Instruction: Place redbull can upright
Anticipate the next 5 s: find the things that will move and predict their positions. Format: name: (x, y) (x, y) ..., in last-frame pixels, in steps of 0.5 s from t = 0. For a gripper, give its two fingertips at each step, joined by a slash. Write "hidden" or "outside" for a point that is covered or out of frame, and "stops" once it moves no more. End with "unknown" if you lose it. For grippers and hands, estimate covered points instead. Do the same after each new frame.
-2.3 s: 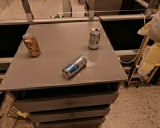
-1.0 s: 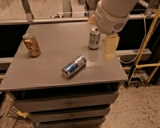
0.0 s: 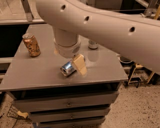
blue and silver Red Bull can: (73, 65) (73, 65) (73, 65) (73, 65) (75, 58) (79, 49) (77, 48) (75, 49) (76, 46) (73, 47) (70, 48)
robot gripper with yellow fingers: (84, 76)/(55, 53) (80, 79)/(54, 61) (74, 80)/(57, 69) (72, 77)/(60, 68) (74, 69)/(63, 60) (75, 59)/(65, 50) (72, 56)/(64, 47) (69, 56)/(62, 44) (68, 51)/(64, 39) (65, 51)/(61, 39) (62, 50)/(60, 38)

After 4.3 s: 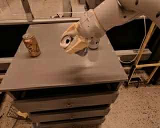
blue and silver Red Bull can: (74, 46) (71, 48) (69, 47) (67, 46) (63, 49) (61, 53) (59, 56) (58, 58) (57, 58) (56, 58) (56, 59)
robot gripper with yellow fingers: (66, 51)/(62, 39) (63, 50)/(61, 38) (61, 47)/(60, 36) (59, 44)/(58, 34) (55, 46)/(56, 36) (52, 49)/(54, 40) (50, 53)/(52, 44) (50, 54)/(51, 46) (49, 54)/(51, 46) (49, 57)/(52, 44) (49, 64)/(55, 41)

